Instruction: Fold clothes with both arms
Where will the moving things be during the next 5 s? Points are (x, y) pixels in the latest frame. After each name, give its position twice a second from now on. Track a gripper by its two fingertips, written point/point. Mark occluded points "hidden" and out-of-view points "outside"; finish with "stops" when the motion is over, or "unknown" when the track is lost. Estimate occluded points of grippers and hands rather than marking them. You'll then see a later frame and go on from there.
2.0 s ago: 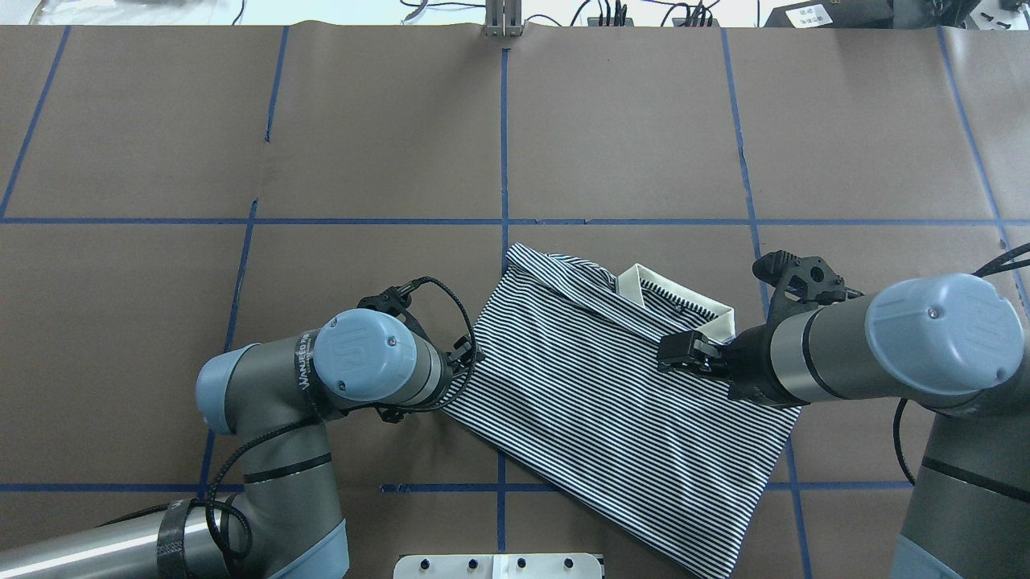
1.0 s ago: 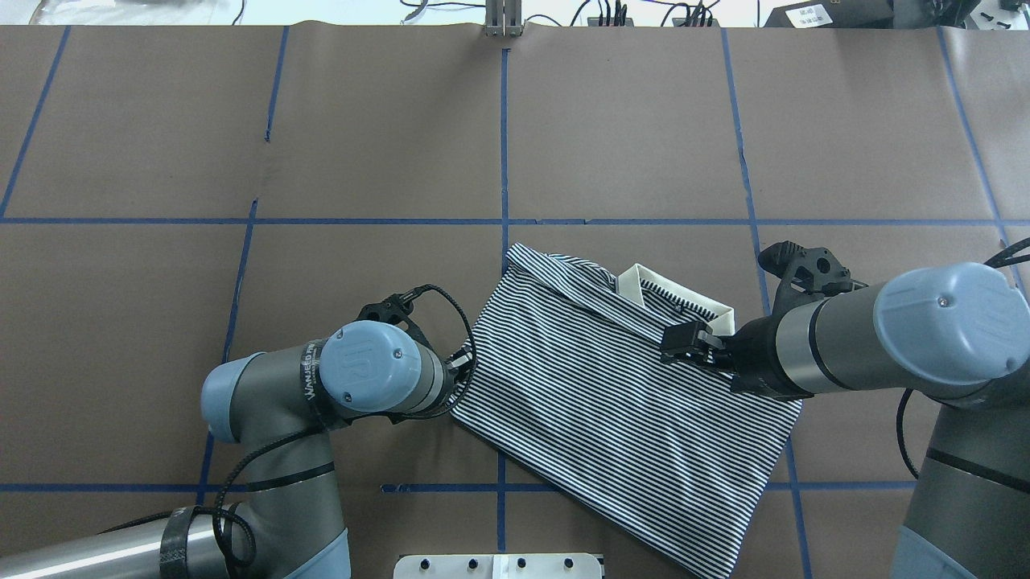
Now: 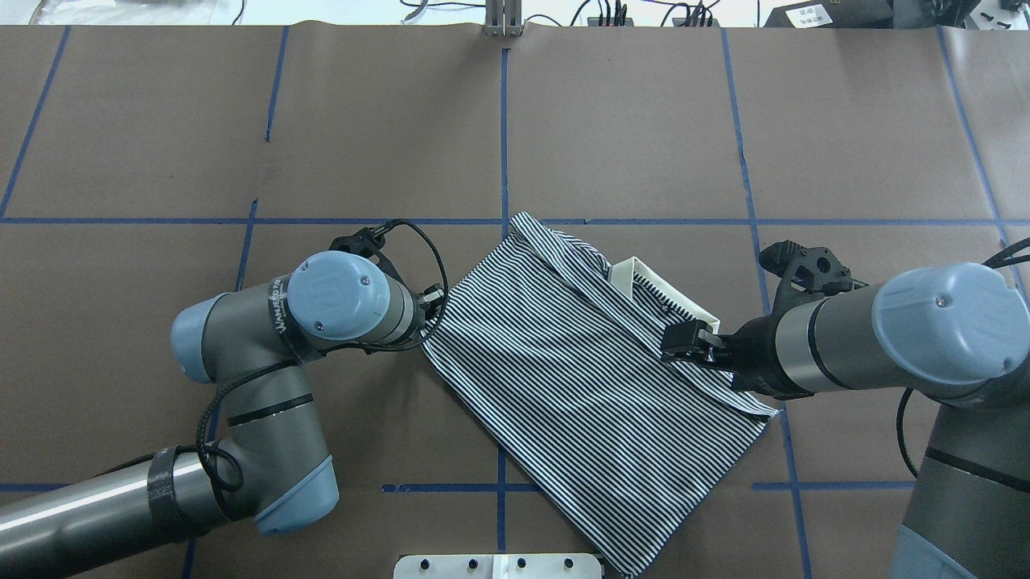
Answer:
striped shirt with cream collar: (595, 381) (566, 351) (537, 322) (522, 301) (511, 283) (505, 273) stops
robot's left gripper: (419, 323)/(421, 322) (396, 245)/(397, 245) (426, 186)/(428, 186) (425, 153)/(426, 152) (441, 137)/(442, 136) (424, 128)/(442, 123) (382, 125)/(434, 112) (338, 153)/(396, 140) (323, 184)/(386, 173) (323, 188)/(386, 177) (329, 196)/(392, 185)
robot's right gripper: (666, 355)/(729, 381) (664, 354)/(727, 380) (662, 352)/(725, 378) (655, 348)/(718, 374) (650, 346)/(713, 372) (649, 343)/(711, 370) (635, 338)/(697, 362) (586, 330)/(649, 345) (565, 350)/(628, 349) (565, 375)/(625, 366) (570, 379)/(629, 367)

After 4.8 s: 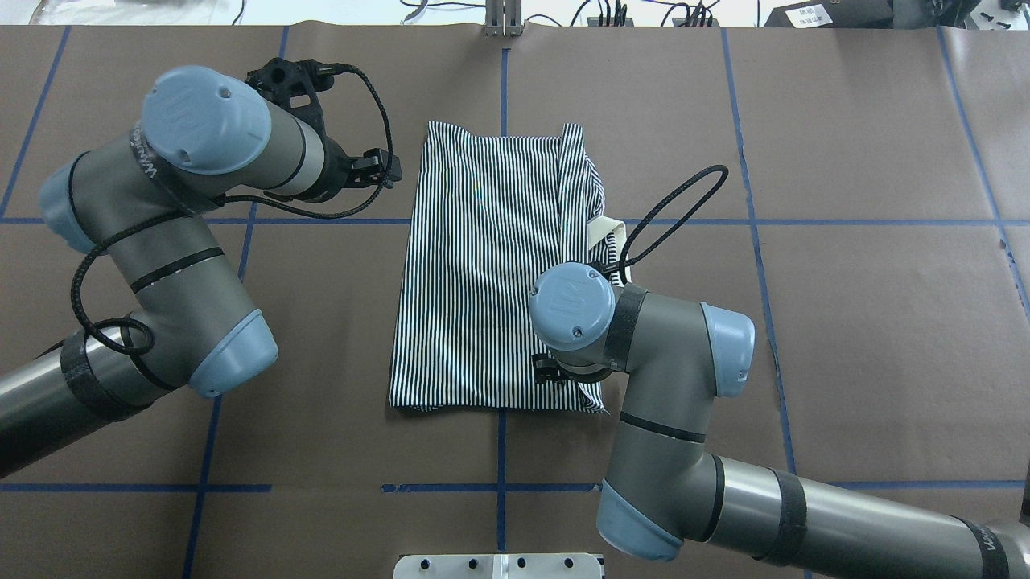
robot's left gripper: (326, 192)/(389, 181) (331, 199)/(393, 188) (335, 201)/(397, 190) (340, 203)/(401, 193) stops
robot's right gripper: (565, 377)/(624, 367) (581, 378)/(640, 365) (617, 365)/(677, 352) (623, 352)/(684, 337) (569, 326)/(627, 310) (571, 328)/(628, 311) (576, 331)/(632, 315) (588, 332)/(645, 315) (644, 326)/(702, 308) (639, 304)/(699, 285) (577, 291)/(633, 273)

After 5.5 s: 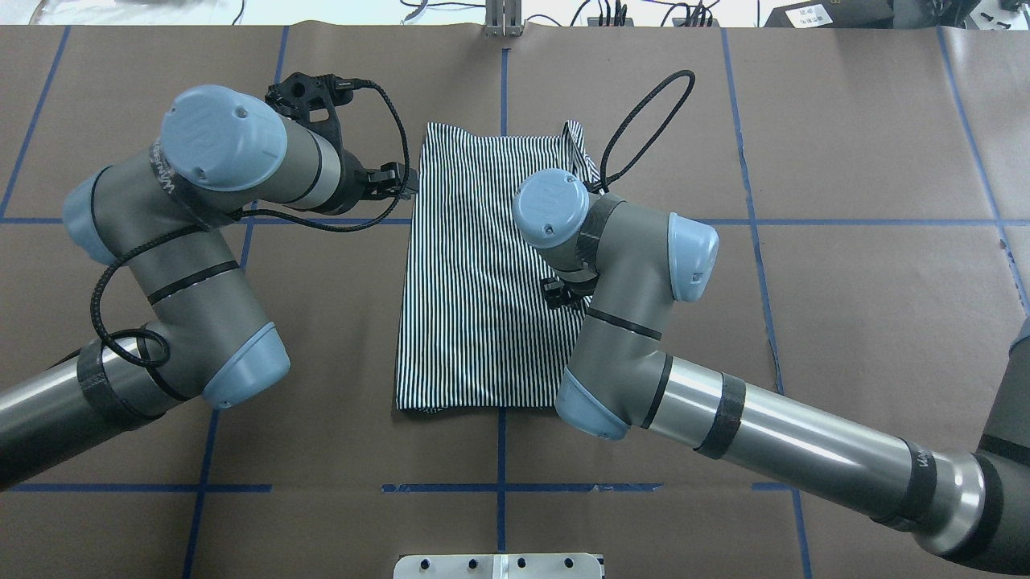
robot's left gripper: (344, 202)/(406, 192) (345, 202)/(407, 192) (348, 202)/(409, 193) (350, 201)/(411, 191) (332, 216)/(394, 207) (286, 216)/(350, 212) (281, 217)/(344, 213) (280, 215)/(344, 211) (283, 207)/(347, 203) (294, 225)/(357, 212) (352, 343)/(409, 311)
robot's right gripper: (579, 303)/(633, 285) (593, 297)/(647, 278) (635, 275)/(689, 255) (655, 235)/(712, 212) (598, 202)/(654, 182) (562, 184)/(616, 167) (558, 190)/(610, 172) (579, 184)/(629, 164) (674, 134)/(724, 107) (650, 141)/(704, 123) (623, 208)/(683, 206)

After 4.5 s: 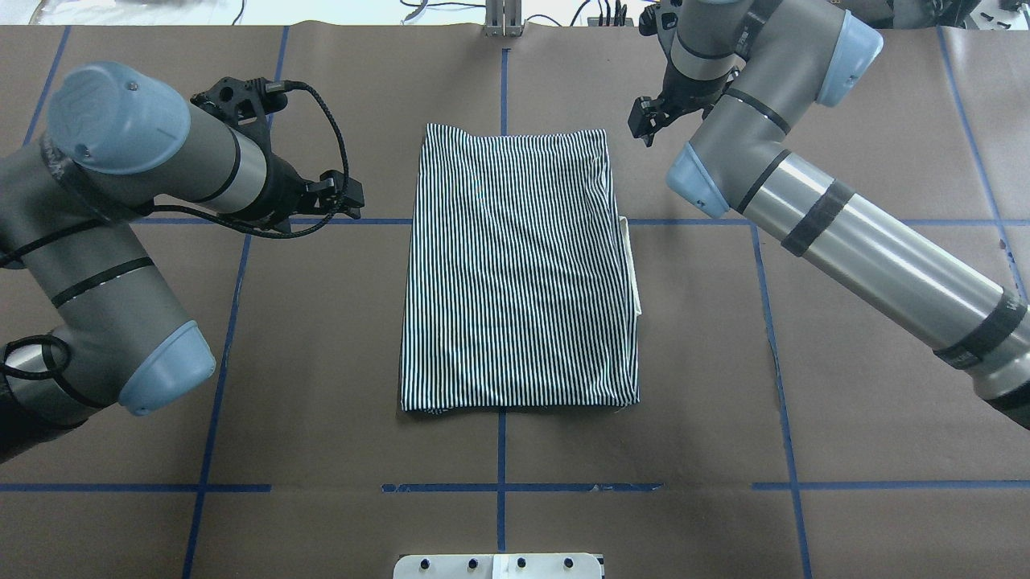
robot's left gripper: (296, 230)/(359, 215) (354, 350)/(411, 317) (380, 398)/(432, 361) (388, 409)/(439, 373) (397, 410)/(435, 382) (421, 396)/(423, 395) (416, 394)/(417, 393) (413, 394)/(414, 393) (422, 392)/(424, 391) stops
robot's right gripper: (647, 145)/(702, 127) (622, 211)/(682, 210) (626, 248)/(688, 253) (627, 250)/(689, 256) (627, 250)/(689, 256) (627, 251)/(689, 257) (613, 261)/(676, 272) (578, 302)/(637, 329) (553, 368)/(605, 407) (555, 387)/(604, 428) (549, 362)/(594, 404)

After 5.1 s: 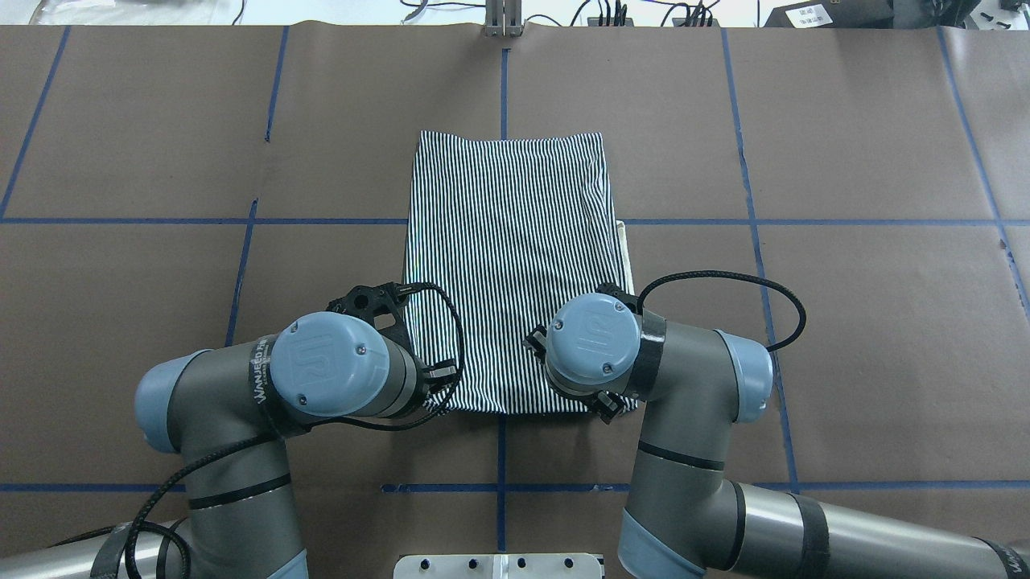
striped shirt with cream collar: (515, 280) (514, 281) (514, 283) (513, 283) (513, 283) (512, 291) (512, 317) (512, 322) (514, 301) (515, 281) (515, 264)
robot's left gripper: (423, 391)/(425, 391) (424, 392)/(426, 391) (425, 392)/(427, 392) (425, 392)/(427, 392) (426, 392)/(428, 391) (425, 398)/(427, 397) (409, 433)/(411, 432) (419, 443)/(421, 443) (423, 357)/(425, 357) (426, 320)/(428, 319) (421, 231)/(430, 226)
robot's right gripper: (547, 360)/(592, 403) (552, 374)/(597, 415) (553, 381)/(596, 420) (567, 391)/(574, 398) (570, 386)/(572, 388) (567, 394)/(569, 396) (560, 438)/(563, 441) (560, 421)/(563, 424) (561, 337)/(563, 339) (551, 287)/(554, 289) (545, 211)/(556, 220)

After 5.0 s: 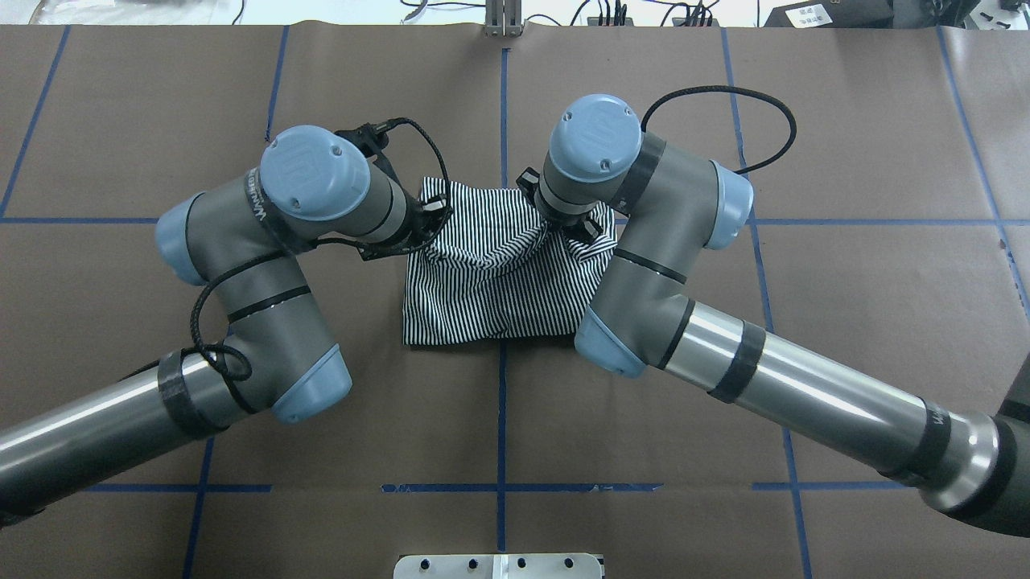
robot's left gripper: (423, 240)/(429, 237) (377, 175)/(416, 156) (352, 156)/(403, 132) (281, 128)/(335, 107) (264, 124)/(319, 104) (267, 125)/(322, 105) (275, 121)/(330, 101) (340, 182)/(394, 165) (391, 230)/(439, 219) (403, 230)/(437, 223) (417, 229)/(434, 225)
robot's right gripper: (546, 219)/(554, 226) (550, 156)/(588, 179) (549, 142)/(601, 161) (535, 198)/(593, 197) (549, 236)/(602, 220) (589, 207)/(640, 184) (630, 164)/(683, 139) (646, 126)/(704, 110) (660, 109)/(720, 99) stops

